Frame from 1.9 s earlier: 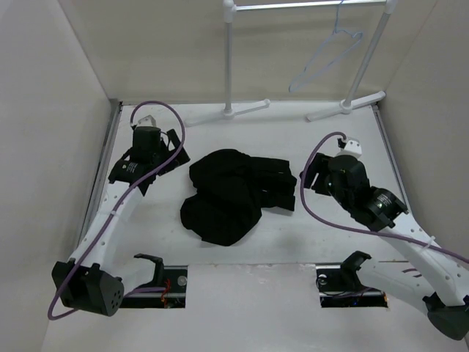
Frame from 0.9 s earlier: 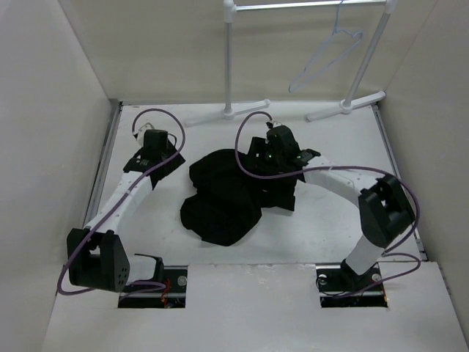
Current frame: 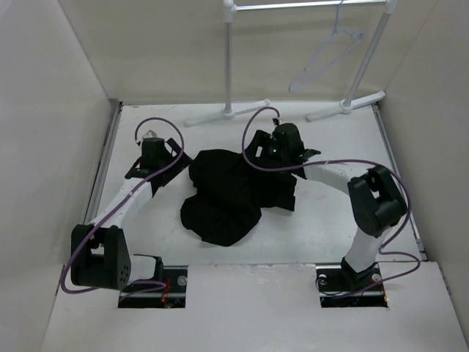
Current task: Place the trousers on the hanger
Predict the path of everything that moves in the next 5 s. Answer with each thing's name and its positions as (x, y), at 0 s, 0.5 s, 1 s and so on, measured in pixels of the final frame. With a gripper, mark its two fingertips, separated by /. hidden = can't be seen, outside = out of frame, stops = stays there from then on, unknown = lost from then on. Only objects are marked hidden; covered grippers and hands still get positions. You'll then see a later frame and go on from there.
black trousers: (234, 192) (236, 192) (249, 189) (267, 192) (262, 173) (254, 168) (260, 191) (261, 199) (259, 199) (287, 196) (287, 202)
robot's left gripper: (175, 173)/(191, 160) (171, 179)/(187, 164) (179, 176)/(195, 160) (227, 168)/(244, 156) (209, 131)/(210, 129) (151, 126)/(155, 120) (143, 185)/(153, 169) (120, 192)/(126, 175) (116, 180)/(117, 178) (68, 118)/(69, 115) (152, 168)/(160, 156)
robot's right gripper: (241, 156)/(255, 160) (234, 158)/(239, 162) (267, 143)/(267, 143) (329, 166)/(329, 166) (331, 160)/(331, 160) (337, 162)/(337, 162) (343, 197)/(343, 197) (344, 197)/(344, 197) (343, 191)/(343, 191) (375, 163)/(375, 163) (350, 183)/(350, 183)

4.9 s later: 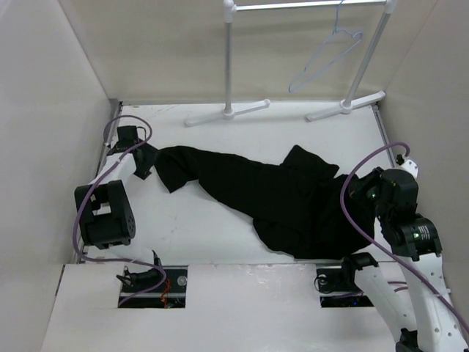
black trousers: (287, 202) (287, 202) (287, 202) (287, 202) (287, 201) (272, 195) (274, 202) (275, 202) (272, 199) (273, 197) (274, 187)
robot's left gripper: (150, 171)/(159, 158) (158, 164)/(159, 162) (137, 132)/(138, 130) (158, 179)/(164, 172) (160, 170)/(161, 169) (111, 123)/(112, 122) (91, 146)/(92, 145) (110, 118)/(111, 117) (108, 193)/(110, 181) (139, 167)/(145, 157) (124, 177)/(124, 176)
robot's right gripper: (350, 182)/(350, 182) (349, 184)/(349, 184) (349, 179)/(349, 179) (346, 176)/(346, 176) (344, 177)/(344, 177) (351, 171)/(351, 171) (388, 151)/(388, 151) (372, 148)/(372, 148) (361, 187)/(361, 187) (357, 182)/(357, 182) (363, 129)/(363, 129)

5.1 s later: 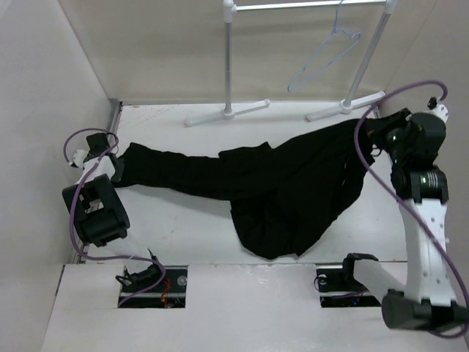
black trousers: (274, 181) (280, 175) (281, 176) (281, 176) (280, 177) (278, 183) (273, 186) (270, 191) (268, 191) (266, 189) (263, 180)
robot's left gripper: (121, 174)/(121, 173) (129, 157)/(133, 148) (155, 163)/(158, 157) (231, 194)/(237, 192) (242, 191)/(243, 191) (219, 193)/(220, 192) (181, 220)/(190, 214) (152, 165)/(161, 156) (145, 157)/(151, 152) (143, 144)/(144, 143) (127, 116)/(132, 106)
robot's right gripper: (370, 120)/(370, 120) (370, 118)/(378, 132) (322, 156)/(323, 158) (302, 189)/(313, 195) (297, 192)/(304, 196) (310, 184)/(310, 184) (316, 180)/(316, 180) (327, 197)/(329, 198) (322, 195)/(332, 203) (336, 188)/(348, 199) (340, 169)/(352, 182)

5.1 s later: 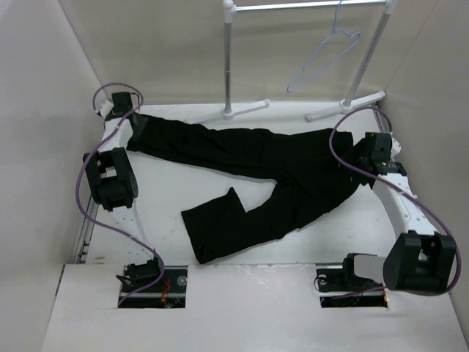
black trousers: (262, 177) (262, 177) (262, 177) (257, 174) (250, 171) (245, 169) stops
robot's left gripper: (139, 136)/(144, 126) (171, 203)/(181, 195) (184, 221)/(194, 215) (155, 172)/(156, 171) (126, 190)/(127, 189) (122, 167)/(123, 166) (120, 190)/(125, 183) (137, 174)/(146, 164) (144, 170)/(147, 167) (139, 162)/(140, 160) (136, 170)/(139, 165)
robot's right gripper: (344, 161)/(355, 174) (359, 162)/(365, 173) (323, 170)/(332, 180) (330, 178)/(340, 190) (330, 180)/(341, 192) (344, 185)/(347, 189) (345, 185)/(355, 198) (342, 189)/(351, 203) (341, 189)/(349, 201) stops

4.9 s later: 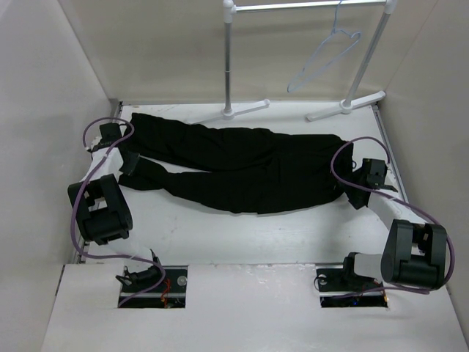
black trousers: (245, 166) (245, 166) (242, 164) (239, 174) (238, 179) (237, 181) (245, 187) (245, 188) (245, 188) (243, 188) (239, 184)
robot's left gripper: (135, 169)/(137, 166) (140, 170)/(140, 169) (122, 156)/(123, 155) (126, 203)/(126, 202) (124, 211)/(131, 197) (134, 205)/(135, 204) (118, 182)/(120, 180) (218, 160)/(225, 156) (251, 205)/(259, 204) (238, 207)/(245, 205) (231, 207)/(238, 206)
robot's right gripper: (341, 185)/(350, 199) (340, 187)/(349, 201) (349, 191)/(351, 195) (354, 188)/(354, 188) (355, 187)/(355, 187) (354, 193)/(354, 193) (365, 210)/(366, 214) (372, 166)/(372, 166) (362, 159)/(369, 174) (351, 164)/(351, 164) (363, 137)/(364, 142)

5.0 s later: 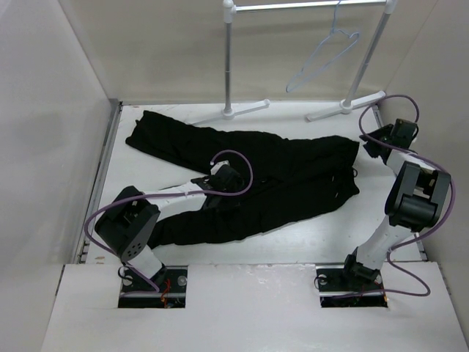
robot's left gripper: (230, 207)/(238, 206) (224, 165)/(234, 161) (188, 149)/(195, 142) (156, 159)/(161, 150) (148, 153)/(153, 142) (136, 161)/(139, 154) (119, 160)/(123, 152) (120, 165)/(125, 157) (122, 169)/(128, 161) (121, 167)/(125, 161) (136, 149)/(140, 142)
robot's right gripper: (362, 136)/(365, 144) (360, 156)/(361, 159) (350, 192)/(354, 201) (365, 200)/(366, 201) (363, 189)/(369, 205) (338, 198)/(338, 198) (343, 144)/(352, 156) (347, 155)/(355, 165) (344, 153)/(348, 159) (362, 152)/(362, 152) (365, 151)/(365, 151)

